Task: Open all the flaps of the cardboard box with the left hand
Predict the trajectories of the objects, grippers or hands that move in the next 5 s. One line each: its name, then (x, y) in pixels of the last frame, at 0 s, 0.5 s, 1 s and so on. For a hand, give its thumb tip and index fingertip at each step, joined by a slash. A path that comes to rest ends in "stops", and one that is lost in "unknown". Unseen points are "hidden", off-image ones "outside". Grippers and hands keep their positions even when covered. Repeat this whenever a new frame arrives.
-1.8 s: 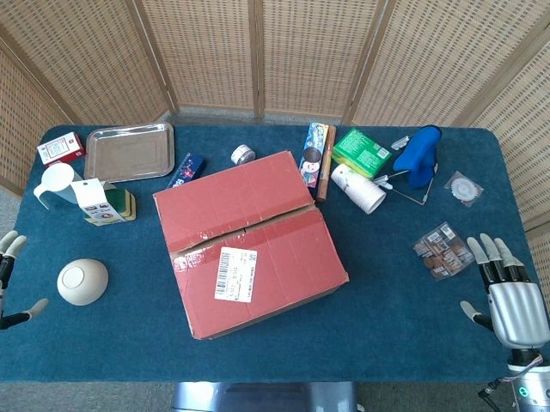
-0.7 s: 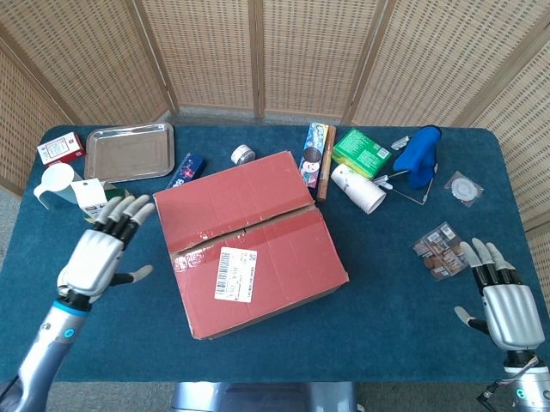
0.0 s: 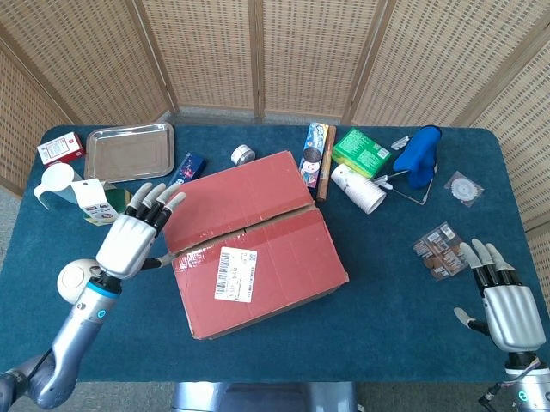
red cardboard box: (249, 245) (249, 245) (249, 245) (248, 239) (245, 228) stops
left robot hand: (176, 254)/(184, 195) (179, 247)/(188, 183) (176, 234)/(183, 167) (162, 202)/(163, 132) (147, 167)/(146, 98) (150, 157)/(151, 92) (159, 164)/(165, 100) (167, 194)/(180, 131) (189, 242)/(205, 189) (201, 247)/(220, 198) (204, 241)/(223, 188)

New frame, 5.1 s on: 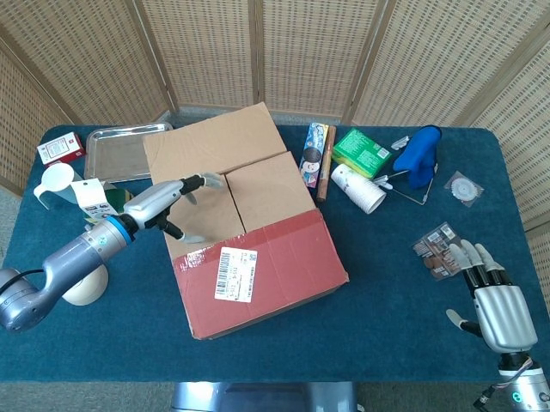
red cardboard box: (245, 228) (245, 228) (245, 228) (245, 228) (245, 228) (246, 232) (248, 239) (249, 244) stops
left robot hand: (205, 239)/(223, 185) (207, 244)/(228, 186) (210, 249)/(233, 187) (213, 257)/(243, 192) (225, 270)/(262, 202) (250, 297)/(289, 226) (275, 322)/(315, 252) (266, 304)/(304, 241) (244, 268)/(276, 210) (248, 253)/(279, 197) (254, 240)/(284, 181)

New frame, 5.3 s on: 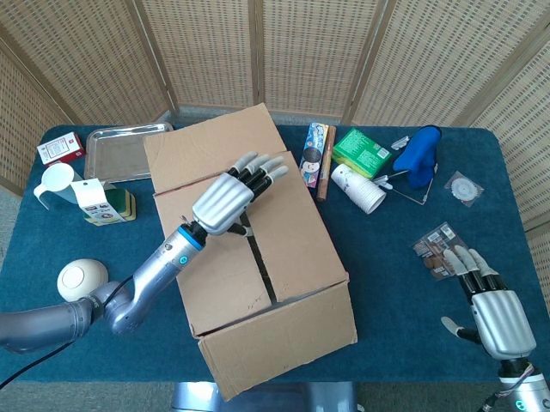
red cardboard box: (249, 246) (250, 246) (255, 245) (266, 243) (266, 243) (263, 244) stops
left robot hand: (258, 232)/(287, 169) (278, 212)/(306, 146) (314, 191)/(341, 122) (334, 184)/(358, 115) (310, 195)/(339, 133) (276, 212)/(302, 166) (253, 231)/(271, 203) (255, 237)/(263, 216) (260, 240)/(260, 222) (266, 249)/(258, 229) (263, 257)/(251, 236)

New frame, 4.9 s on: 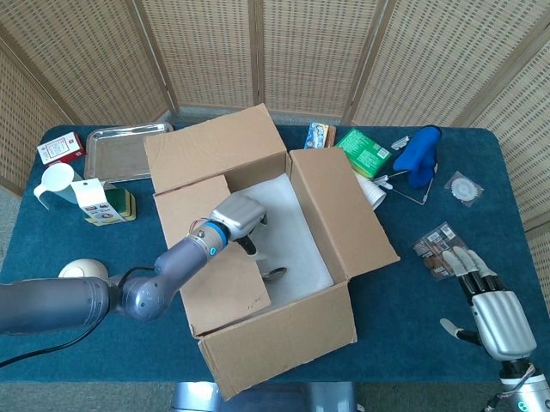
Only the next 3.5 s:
red cardboard box: (263, 244) (258, 246) (257, 246) (256, 247) (255, 247) (246, 249) stops
left robot hand: (265, 257)/(253, 235) (258, 258)/(244, 236) (242, 260)/(223, 236) (217, 265)/(196, 241) (191, 272)/(168, 247) (157, 283)/(132, 260) (146, 298)/(122, 279) (125, 275)/(132, 221)
right robot hand: (442, 320)/(444, 252) (440, 321)/(442, 253) (437, 322)/(438, 254) stops

